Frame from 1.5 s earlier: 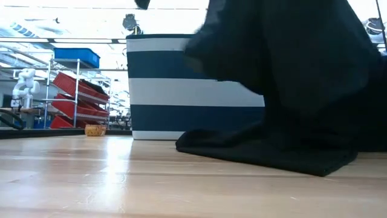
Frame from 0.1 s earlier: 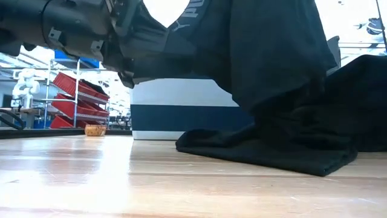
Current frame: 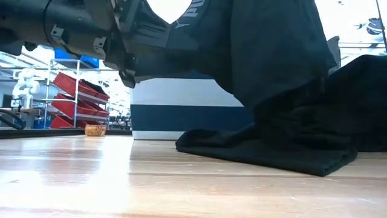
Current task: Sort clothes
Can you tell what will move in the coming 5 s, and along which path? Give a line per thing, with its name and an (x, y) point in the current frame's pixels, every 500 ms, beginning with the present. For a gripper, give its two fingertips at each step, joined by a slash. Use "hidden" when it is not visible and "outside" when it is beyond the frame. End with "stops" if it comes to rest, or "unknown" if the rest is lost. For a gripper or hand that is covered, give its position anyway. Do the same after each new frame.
black Puma boxer shorts: (263, 39) (263, 41) (263, 42) (218, 67) (140, 58) (132, 82) (106, 90) (93, 131) (90, 139) stops
robot's left gripper: (191, 66)/(197, 47) (193, 51)/(199, 28) (193, 36)/(193, 34) outside outside outside (34, 11)/(33, 9) (58, 96)/(58, 96) (21, 114)/(15, 106) (3, 68)/outside (70, 3)/outside
robot's right gripper: outside outside outside outside outside (208, 24)/(208, 24) (214, 1)/(214, 1) (177, 112)/(177, 112) (161, 120)/(161, 120) (162, 124)/(162, 124) (155, 119)/(161, 121)

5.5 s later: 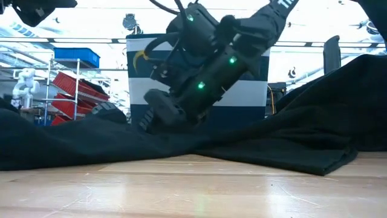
black Puma boxer shorts: (86, 139) (124, 130) (109, 117) (91, 127) (83, 129) (83, 125) (83, 125) (83, 126) (82, 128) (86, 130) (87, 130)
robot's right gripper: (149, 158)/(159, 153) (177, 127)/(177, 127) (124, 103)/(124, 103) (79, 149)/(88, 145) (63, 152)/(88, 144) (75, 105)/(98, 106) (76, 105)/(97, 106) (74, 104)/(95, 104) (48, 96)/(74, 100) (40, 152)/(67, 138) (31, 89)/(60, 87)

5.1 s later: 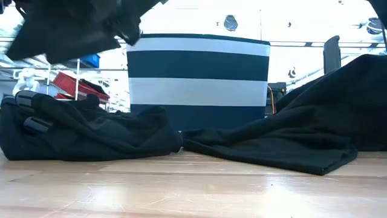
black Puma boxer shorts: (87, 130) (90, 131) (103, 131) (130, 80) (159, 15) (207, 1) hidden hidden hidden hidden hidden
robot's left gripper: (76, 6)/outside (76, 6)/outside (76, 6)/outside (77, 6)/outside (80, 11)/outside (80, 21)/outside (80, 20)/outside (80, 20)/outside (79, 21)/(68, 0) (89, 22)/(84, 5) (92, 34)/(88, 21)
robot's right gripper: (26, 69)/(56, 70) (83, 143)/(101, 136) (110, 187)/(123, 172) (108, 149)/(109, 148) (144, 8)/(144, 7) outside (221, 55)/(221, 55) (215, 66)/(218, 67) (220, 49)/(224, 50) (249, 10)/(249, 18) (339, 68)/(341, 68)

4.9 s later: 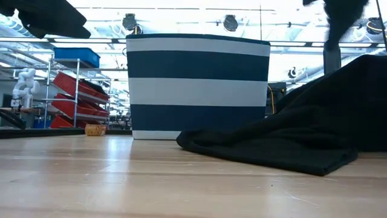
black T-shirt: (317, 122) (317, 122) (317, 122) (317, 121) (308, 108) (281, 90) (285, 103) (287, 113) (283, 114) (260, 95) (237, 77)
robot's left gripper: (90, 34)/(85, 20) (103, 41)/(102, 29) (108, 48)/(108, 38) (108, 48)/(107, 37) (109, 46)/(108, 34) (125, 0)/outside (141, 25)/(135, 1) (181, 97)/(187, 88) (187, 134)/(193, 129) (204, 133)/(206, 132) outside
robot's right gripper: (323, 52)/(324, 54) (343, 85)/(345, 85) (335, 70)/(336, 73) (351, 97)/(349, 98) (301, 27)/(301, 27) outside outside (312, 5)/(312, 5) (312, 14)/(312, 14) stops

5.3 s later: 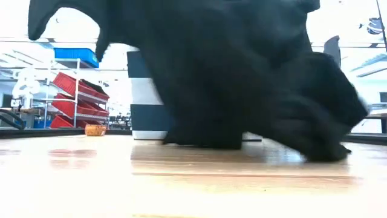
black T-shirt: (224, 65) (173, 95) (163, 85) (163, 85) (163, 86) (159, 87) (154, 90) (164, 81) (169, 66) (152, 60) (130, 56)
robot's right gripper: (304, 12)/(305, 12) outside/(300, 7) outside outside/(205, 1) (242, 18)/(220, 59) (213, 89)/(210, 101) (211, 91)/(212, 100) (225, 54)/(225, 54) outside outside outside

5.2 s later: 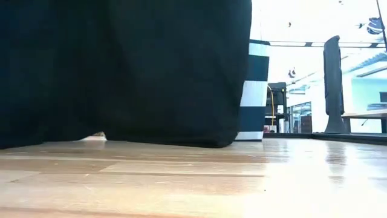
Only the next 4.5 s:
black T-shirt: (121, 54) (153, 61) (184, 68) (180, 98) (166, 133) (168, 138) (172, 142) (179, 141) (189, 132) (199, 122)
robot's left gripper: outside outside outside outside (76, 15)/(76, 15) (72, 51)/(72, 50) (66, 31)/(56, 22) outside outside outside
robot's right gripper: outside outside outside outside (245, 52)/(245, 52) (251, 90)/(251, 90) (267, 87)/(262, 94) (296, 160)/(275, 155) (322, 174)/(319, 171) (299, 67)/(298, 67)

